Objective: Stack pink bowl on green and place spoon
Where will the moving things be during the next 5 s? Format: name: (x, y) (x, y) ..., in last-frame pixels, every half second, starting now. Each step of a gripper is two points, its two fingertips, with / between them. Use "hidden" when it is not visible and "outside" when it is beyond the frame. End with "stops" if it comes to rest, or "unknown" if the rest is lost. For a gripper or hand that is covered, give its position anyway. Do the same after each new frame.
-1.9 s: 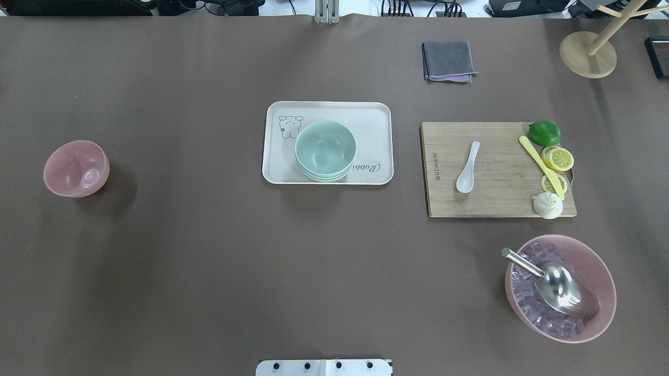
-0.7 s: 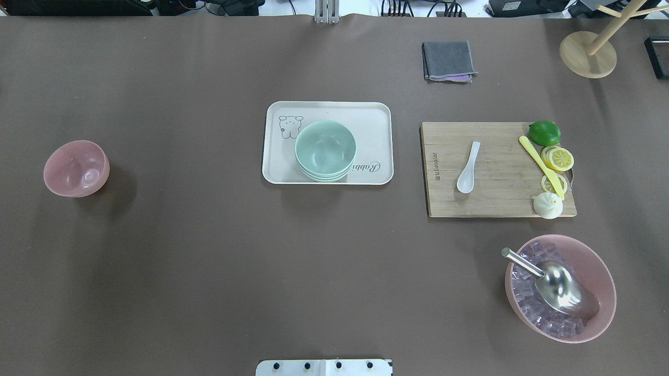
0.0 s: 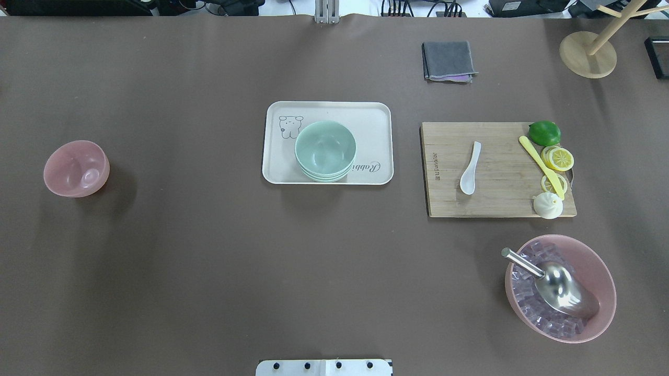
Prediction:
small pink bowl: (76, 169) (76, 169) (76, 169) (76, 169) (76, 169) (76, 169) (76, 169) (79, 170) (103, 158) (160, 139) (238, 141)
robot's left gripper: outside outside outside outside outside outside/(6, 160) (28, 162)/(58, 172) (52, 167)/(74, 174) (83, 166)/(85, 167) (172, 115)/(174, 115) (262, 120)/(264, 120)
robot's right gripper: outside outside outside outside outside outside outside (667, 132)/outside (663, 126)/outside (610, 113)/(651, 114) (518, 125)/(559, 129)

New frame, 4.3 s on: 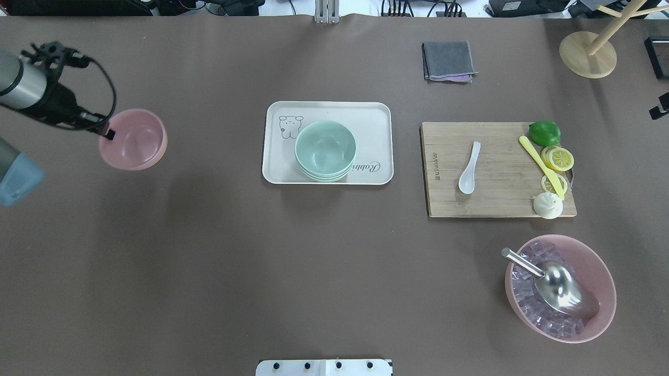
small pink bowl: (133, 139) (211, 140) (288, 141) (323, 141) stops
white ceramic spoon: (469, 170) (469, 170) (469, 170) (469, 170) (469, 170) (469, 170) (469, 170) (461, 165) (446, 153) (368, 125) (326, 136)
robot's left gripper: (132, 131)/(133, 132) (242, 112)/(244, 112) (285, 137)/(287, 137) (296, 144)/(298, 144) (300, 141)/(302, 141) (283, 134)/(309, 135) (277, 128)/(313, 130) (272, 129)/(308, 131) (254, 120)/(289, 122) (200, 105)/(233, 110) (189, 100)/(221, 106)
robot's right gripper: (643, 114)/outside (548, 120)/(589, 123) (487, 141)/(527, 144) (473, 151)/(512, 155) (460, 155)/(500, 159) (457, 155)/(495, 159) (464, 159)/(482, 161) (467, 162)/(472, 163) (450, 139)/(452, 140) (377, 109)/(380, 110) (336, 112)/(345, 118)

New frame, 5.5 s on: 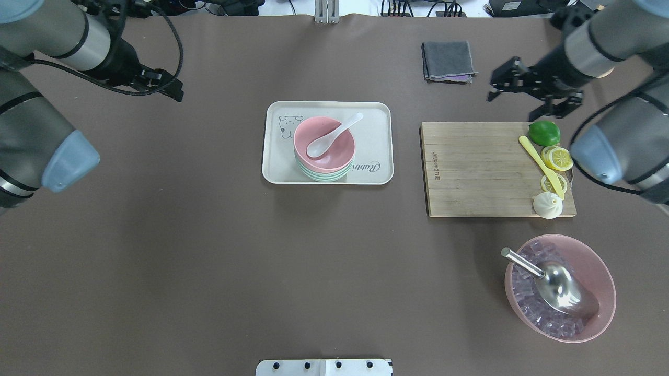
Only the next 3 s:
robot's left gripper: (151, 92)/(184, 100) (43, 97)/(75, 111) outside/(20, 156) outside/(18, 161) stops
robot's right gripper: (495, 101)/(532, 118) outside outside stops

